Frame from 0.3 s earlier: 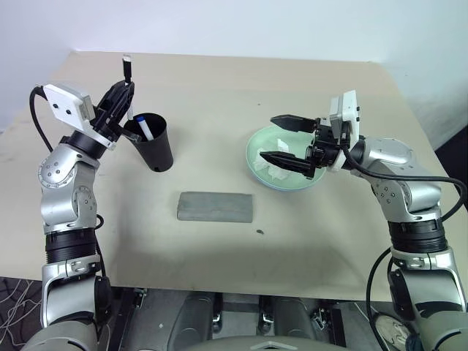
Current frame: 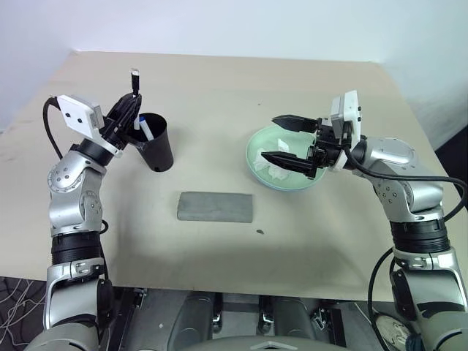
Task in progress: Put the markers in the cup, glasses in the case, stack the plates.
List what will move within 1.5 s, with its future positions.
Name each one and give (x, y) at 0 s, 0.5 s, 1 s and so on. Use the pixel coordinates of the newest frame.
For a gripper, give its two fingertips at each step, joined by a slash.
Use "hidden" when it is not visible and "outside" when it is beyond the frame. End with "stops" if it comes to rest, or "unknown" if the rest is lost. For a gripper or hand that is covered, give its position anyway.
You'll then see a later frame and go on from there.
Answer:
white marker with black cap: (136, 100) (149, 128) (155, 144) (159, 146)
left gripper: (133, 93)/(140, 95) (131, 95)/(148, 103) (119, 99)/(151, 116) (125, 136)/(152, 162)

